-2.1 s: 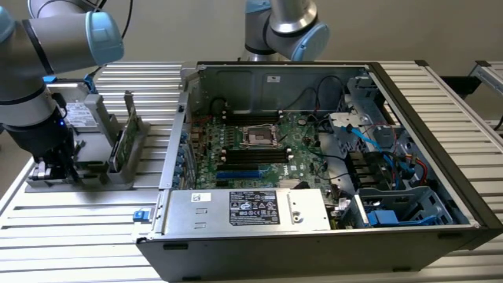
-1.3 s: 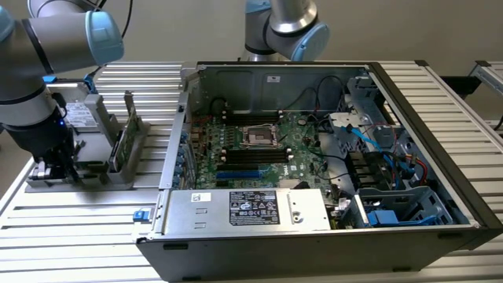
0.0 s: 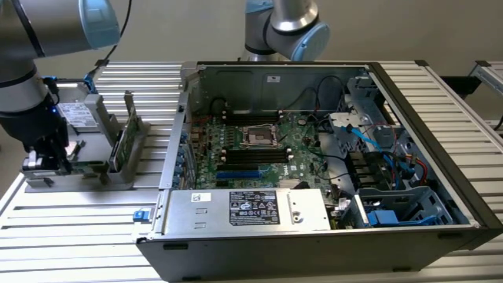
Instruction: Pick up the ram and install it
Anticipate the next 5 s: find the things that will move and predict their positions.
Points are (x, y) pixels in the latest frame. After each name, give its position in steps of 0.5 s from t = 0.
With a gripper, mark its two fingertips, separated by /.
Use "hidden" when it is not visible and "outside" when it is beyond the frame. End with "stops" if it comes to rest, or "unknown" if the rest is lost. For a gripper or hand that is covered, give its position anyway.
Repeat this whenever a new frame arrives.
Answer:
green RAM stick: (59, 171) (53, 165) (47, 160) (43, 153) (40, 148) (38, 144) (38, 141) (40, 139) (42, 137) (47, 133) (52, 128)
gripper: (63, 170)/(62, 171) (59, 165)/(59, 167) (54, 158)/(54, 160) (52, 153)/(51, 154) (48, 147)/(48, 148) (46, 142)/(46, 143) (48, 139)/(47, 140) (51, 137)/(50, 139) (54, 135)/(53, 137) (59, 131)/(58, 133) (65, 127)/(64, 128)

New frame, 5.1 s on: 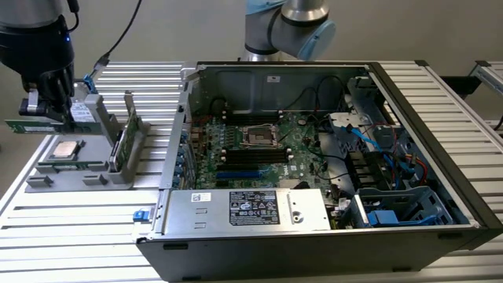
green RAM stick: (53, 127) (63, 122) (71, 117) (81, 112) (91, 108) (102, 105) (112, 102) (124, 99) (138, 98) (154, 97) (169, 97)
gripper: (66, 126)/(66, 127) (74, 120)/(74, 122) (84, 114)/(83, 116) (93, 110)/(93, 112) (103, 106)/(103, 107) (114, 102)/(114, 104) (125, 99)/(125, 100) (137, 96)/(136, 98) (151, 96)/(151, 98) (166, 96)/(166, 97) (182, 96)/(182, 97)

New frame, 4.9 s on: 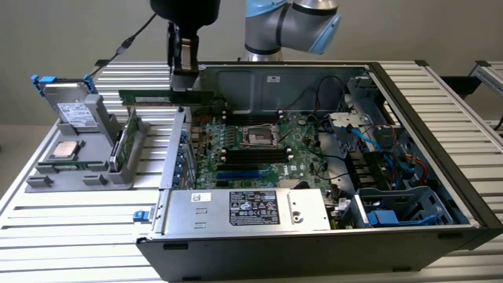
green RAM stick: (167, 97) (182, 97) (198, 97) (214, 98) (229, 102) (241, 106) (251, 110) (256, 113) stops
gripper: (179, 96)/(179, 97) (194, 96)/(194, 97) (209, 96)/(210, 97) (225, 96)/(225, 98) (239, 101)/(240, 102) (253, 105)/(254, 106) (260, 108)/(261, 110) (265, 112)/(265, 114) stops

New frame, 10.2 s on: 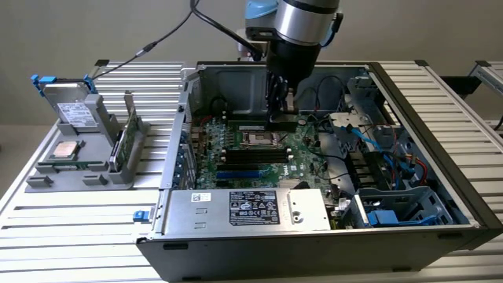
green RAM stick: (263, 126) (263, 129) (263, 132) (263, 134) (262, 136) (261, 139) (261, 141) (260, 143) (259, 145) stops
gripper: (270, 126)/(270, 127) (269, 128)/(270, 130) (269, 131)/(270, 133) (270, 134)/(270, 135) (269, 136)/(270, 137) (269, 139)/(270, 140) (268, 141)/(268, 142) (266, 142)/(266, 144) (264, 144)/(265, 145) (264, 146)/(264, 147) (264, 148)/(264, 149)

